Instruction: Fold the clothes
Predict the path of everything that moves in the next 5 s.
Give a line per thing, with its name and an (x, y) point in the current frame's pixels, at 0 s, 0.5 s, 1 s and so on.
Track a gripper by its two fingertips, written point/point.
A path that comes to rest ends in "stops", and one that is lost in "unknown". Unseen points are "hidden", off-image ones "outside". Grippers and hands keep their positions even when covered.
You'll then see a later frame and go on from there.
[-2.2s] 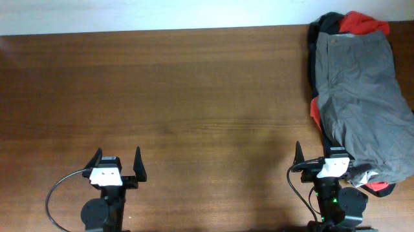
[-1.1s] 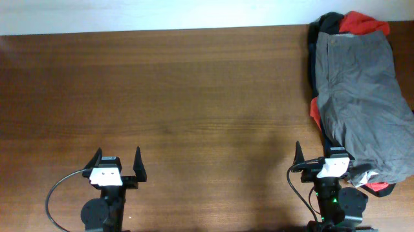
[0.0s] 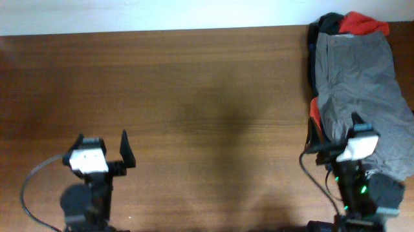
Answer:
grey shorts: (364, 108) (364, 108) (364, 108) (364, 108) (368, 104) (329, 99) (260, 100) (219, 101) stops
robot's left gripper: (84, 136)/(123, 133) (96, 89)/(131, 89) (125, 84)/(151, 82) (127, 85)/(152, 83) (119, 69)/(146, 66) (82, 29)/(116, 26) (79, 58)/(111, 53) (106, 60)/(134, 60) (64, 68)/(92, 59) (66, 70)/(94, 61) (69, 74)/(96, 64)
robot's right gripper: (311, 118)/(352, 113) (311, 71)/(346, 69) (307, 39)/(337, 39) (324, 64)/(343, 68) (338, 59)/(339, 59) (276, 26)/(276, 26) (213, 47)/(213, 47) (205, 55)/(225, 43) (165, 108)/(184, 92) (165, 123)/(177, 116) (168, 109)/(180, 103)

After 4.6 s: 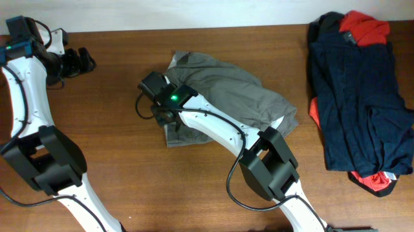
grey shorts: (221, 102) (221, 102) (221, 102) (222, 101) (234, 81) (246, 71) (253, 75) (260, 80) (243, 74) (221, 67) (211, 70)
robot's left gripper: (69, 73)/(96, 63) (69, 74)/(96, 64) (69, 74)/(96, 65) (66, 76)/(93, 66) (68, 76)/(96, 66) (153, 52)/(178, 56) (159, 81)/(181, 82) (169, 91)/(187, 94) (181, 81)/(181, 81) outside (83, 20)/(83, 20)
robot's right gripper: (162, 113)/(174, 107) (171, 113)/(185, 106) (160, 139)/(174, 129) (178, 132)/(180, 131) (210, 44)/(210, 44) (272, 26)/(272, 26) (272, 27)/(272, 27) (272, 27)/(272, 27) (272, 24)/(272, 24) (323, 0)/(323, 0) (351, 24)/(351, 24)

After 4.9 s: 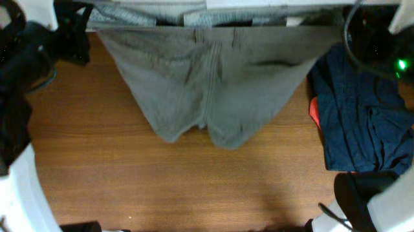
grey shorts: (212, 68) (208, 79) (204, 89) (201, 94) (199, 92) (198, 90) stops
robot's left gripper: (86, 13)/(86, 13) (75, 60)/(75, 60) (110, 40)/(110, 40) (127, 26)/(132, 26) (114, 49)/(144, 46) (112, 73)/(145, 70) (121, 96)/(157, 95) (122, 132)/(152, 124) (128, 138)/(152, 131) (137, 132)/(147, 128) (140, 127)/(140, 127)
robot's right gripper: (348, 16)/(348, 16) (351, 41)/(351, 41) (296, 34)/(296, 34) (265, 16)/(275, 16) (261, 43)/(289, 42) (271, 59)/(302, 60) (244, 86)/(273, 82) (192, 121)/(207, 115) (181, 137)/(195, 131) (180, 133)/(192, 129) (193, 135)/(193, 135)

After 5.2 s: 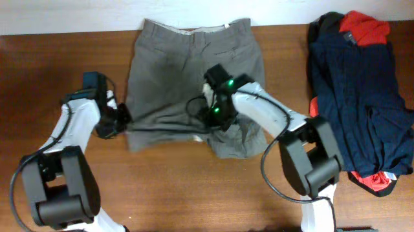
grey shorts: (197, 88) (201, 94) (201, 95) (202, 95) (202, 96) (199, 98) (197, 99) (208, 97) (223, 95) stops
robot's left gripper: (126, 127)/(126, 127) (112, 126)/(112, 126) (144, 126)/(146, 126) (152, 133)/(153, 133) (144, 133)/(144, 133) (120, 129)/(142, 123) (95, 90)/(124, 79) (93, 90)/(122, 79) (110, 62)/(138, 56) (141, 46)/(163, 45) (160, 58)/(166, 58)
robot's right gripper: (209, 130)/(209, 130) (201, 147)/(210, 145) (238, 117)/(259, 115) (264, 125)/(274, 126) (277, 128)/(281, 129) (265, 108)/(273, 109) (228, 120)/(228, 120) (243, 117)/(243, 116) (283, 76)/(296, 77) (254, 63)/(271, 60) (256, 63)/(274, 59)

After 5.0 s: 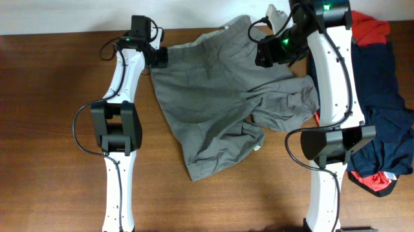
grey shorts: (224, 95) (201, 104) (199, 105) (196, 114) (192, 120) (190, 121) (189, 121) (204, 110) (208, 107) stops
robot's left gripper: (160, 58)/(166, 58) (125, 82)/(125, 82) (128, 79)/(129, 79) (118, 117)/(119, 117) (81, 117)/(109, 107) (63, 88)/(98, 70) (62, 80)/(98, 62) (62, 79)/(97, 61) (61, 74)/(97, 59) (81, 89)/(119, 87) (71, 110)/(112, 106)
robot's right gripper: (256, 63)/(274, 59) (255, 63)/(272, 60) (250, 67)/(266, 65) (250, 68)/(267, 65) (249, 68)/(269, 65) (242, 97)/(242, 97) (243, 104)/(243, 104) (266, 76)/(267, 76) (259, 49)/(286, 46) (264, 29)/(290, 29) (256, 107)/(287, 106)

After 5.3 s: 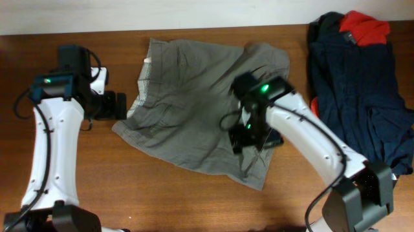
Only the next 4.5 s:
grey shorts: (208, 107) (208, 107) (208, 108) (206, 106) (203, 106) (197, 110) (194, 99) (191, 95) stops
robot's left gripper: (88, 114)/(123, 112) (109, 114)/(138, 119) (126, 126)/(136, 127) (137, 138)/(137, 138) (126, 124)/(127, 123) (118, 135)/(119, 134) (118, 112)/(119, 111) (102, 83)/(124, 75) (114, 96)/(143, 95) (126, 95)/(126, 95)
robot's right gripper: (237, 154)/(264, 149) (238, 182)/(265, 182) (239, 188)/(263, 189) (270, 175)/(270, 175) (284, 158)/(284, 158) (281, 125)/(282, 125) (257, 77)/(257, 77) (238, 64)/(255, 62) (235, 78)/(262, 74) (236, 80)/(263, 76)

